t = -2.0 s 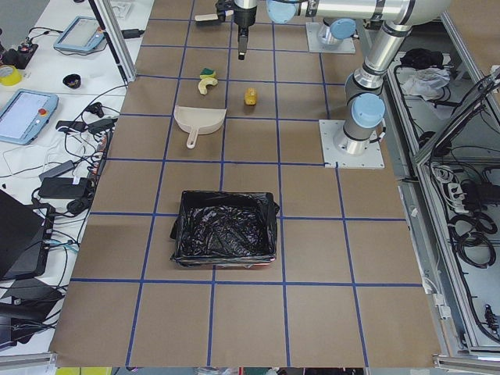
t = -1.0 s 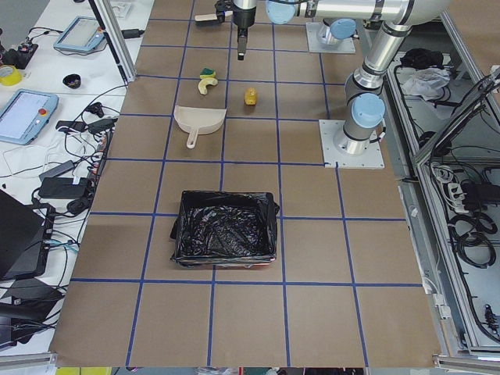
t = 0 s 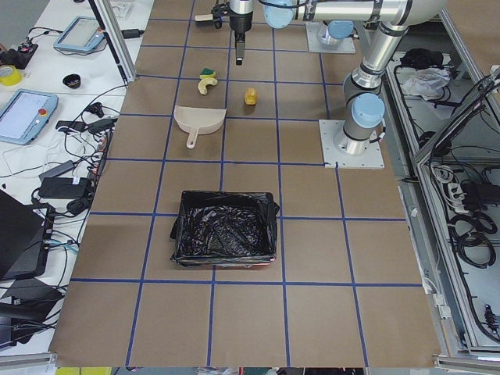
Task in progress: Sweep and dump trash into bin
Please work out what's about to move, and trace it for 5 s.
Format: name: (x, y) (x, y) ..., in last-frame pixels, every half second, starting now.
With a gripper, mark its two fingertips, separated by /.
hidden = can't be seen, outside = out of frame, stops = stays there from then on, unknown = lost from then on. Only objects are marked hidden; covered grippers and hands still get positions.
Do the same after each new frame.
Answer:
robot's left gripper: (238, 65)/(237, 50) (233, 80)/(228, 65) (230, 101)/(216, 87) (221, 111)/(199, 103) (208, 113)/(185, 109) (199, 123)/(176, 122) (195, 131)/(173, 130) (199, 137)/(179, 137) (206, 142)/(187, 143) (203, 145)/(191, 145) (200, 147)/(192, 147)
robot's right gripper: outside outside outside (229, 0)/outside (232, 4)/outside (233, 6)/outside (239, 11)/(236, 2) (238, 16)/(235, 7) stops

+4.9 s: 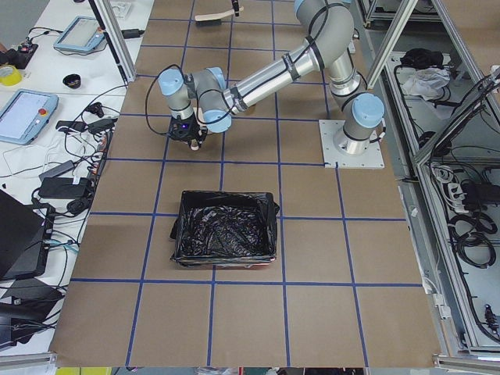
beige dustpan: (200, 123) (194, 119) (191, 115) (192, 111) (198, 110) (202, 109) (202, 107) stops
beige hand brush with black bristles: (215, 17) (215, 17) (215, 17) (215, 17) (215, 17) (215, 17) (214, 17) (213, 16) (213, 23) (214, 33) (214, 42)
robot's left gripper: (200, 146)/(192, 147) (196, 143)/(188, 143) (193, 137)/(185, 137) (192, 131)/(183, 131) (197, 130)/(189, 129) stops
robot's right gripper: (236, 17)/(234, 10) (236, 19)/(235, 12) (234, 18)/(233, 12) (234, 18)/(233, 13) (234, 17)/(233, 12) (234, 17)/(233, 14) (234, 16)/(233, 13) (232, 14)/(232, 11) (230, 23)/(229, 20) (234, 37)/(234, 34) (236, 45)/(236, 42)

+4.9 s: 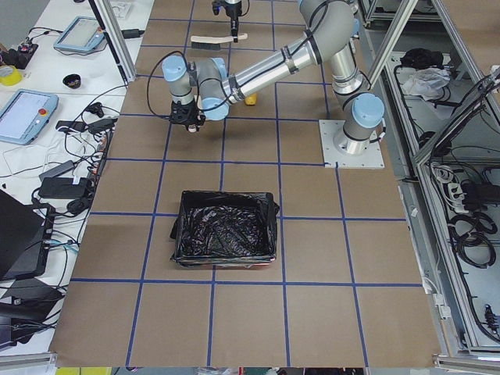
beige hand brush with black bristles: (214, 41) (213, 46) (212, 50) (214, 55) (216, 60) (218, 65) (218, 69) (218, 74) stops
robot's right gripper: (236, 43)/(236, 41) (236, 48)/(237, 46) (231, 51)/(231, 49) (229, 56)/(230, 53) (236, 62)/(237, 59) (239, 67)/(240, 64) (241, 74)/(242, 71) (238, 78)/(239, 76) (237, 83)/(238, 81) stops

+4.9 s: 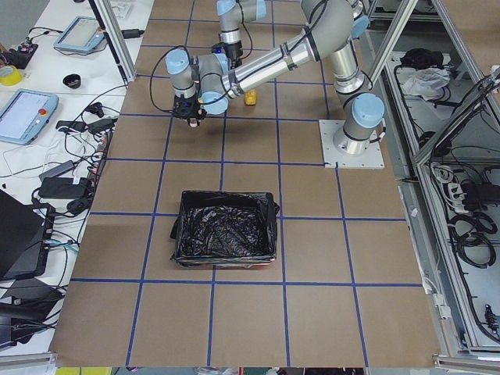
beige dustpan: (198, 102) (198, 102) (198, 102) (202, 106) (209, 114) (216, 122) (231, 127) (238, 126) (243, 125) stops
beige hand brush with black bristles: (219, 79) (218, 74) (217, 70) (221, 62) (232, 51) (243, 40) (254, 47) (259, 57) (261, 68) (262, 76) (263, 83)
green and yellow sponge: hidden hidden hidden hidden hidden (213, 117) (228, 118) (236, 115) (241, 112) hidden hidden
pale yellow curved peel: (204, 98) (204, 98) (204, 98) (207, 103) (214, 112) (221, 122) (233, 124) (239, 123) (244, 122) hidden hidden
robot's left gripper: (198, 125)/(191, 124) (198, 125)/(191, 124) (198, 125)/(191, 124) (196, 122)/(188, 121) (195, 125)/(187, 124) (205, 134)/(197, 133) (218, 142)/(210, 140) (227, 148)/(219, 147) (235, 146)/(227, 144) (245, 146)/(237, 144) (248, 151)/(240, 150)
robot's right gripper: (239, 87)/(240, 85) (236, 84)/(237, 82) (235, 79)/(235, 76) (238, 61)/(239, 58) (249, 50)/(249, 46) (265, 44)/(266, 41) (276, 50)/(277, 46) (284, 60)/(285, 57) (283, 73)/(284, 70) (283, 84)/(284, 80) (282, 92)/(283, 89)

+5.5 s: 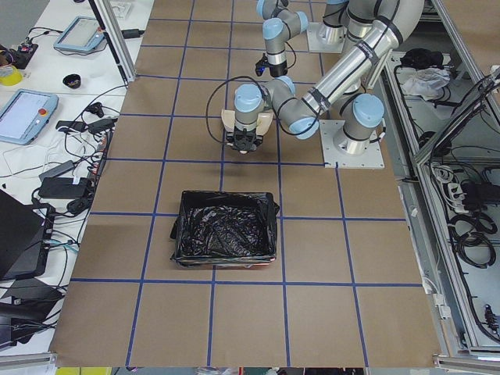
beige dustpan: (247, 125) (247, 125) (247, 125) (243, 123) (239, 123) stops
beige hand brush with black bristles: (263, 91) (260, 98) (258, 104) (256, 98) (255, 86) (252, 80) (249, 76) (243, 69) (234, 52) (224, 35) (219, 23)
green and yellow sponge: hidden hidden (235, 118) (232, 117) (228, 117) (226, 117) (225, 117) stops
robot's left gripper: (248, 150)/(240, 150) (248, 150)/(240, 149) (248, 150)/(240, 149) (244, 147)/(236, 146) (241, 142)/(233, 142) (241, 143)/(233, 142) (240, 147)/(232, 146) stops
robot's right gripper: (283, 102)/(284, 98) (281, 110)/(282, 107) (280, 115)/(281, 112) (279, 108)/(280, 105) (280, 92)/(280, 88) (277, 85)/(277, 81) (275, 82)/(276, 78) (268, 74)/(268, 70) (258, 52)/(258, 48) (247, 37)/(246, 33) (239, 22)/(239, 18)

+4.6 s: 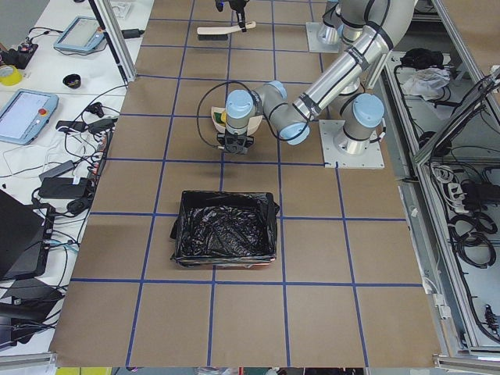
beige dustpan: (237, 125) (236, 125) (235, 125) (234, 124) (232, 123) (229, 123) (227, 123) (224, 123) (220, 124) stops
beige hand brush with black bristles: (222, 31) (218, 21) (214, 10) (213, 7) (215, 12) (214, 13) stops
green and yellow sponge: (222, 117) (222, 118) (221, 118) (220, 118) (218, 118) (215, 118) (212, 118) (209, 118) (205, 118) stops
robot's left gripper: (238, 150)/(230, 149) (239, 150)/(228, 149) (240, 150)/(226, 148) (237, 150)/(224, 149) (235, 149)/(226, 148) (235, 150)/(227, 149) (229, 145)/(221, 145) (226, 141)/(218, 141) (224, 141)/(216, 140) (221, 139)/(213, 138) (219, 135)/(211, 135)
robot's right gripper: (244, 33)/(244, 30) (238, 18)/(238, 14) (236, 7)/(236, 4) (232, 7)/(232, 3) (235, 12)/(235, 9) (232, 15)/(232, 12) stops

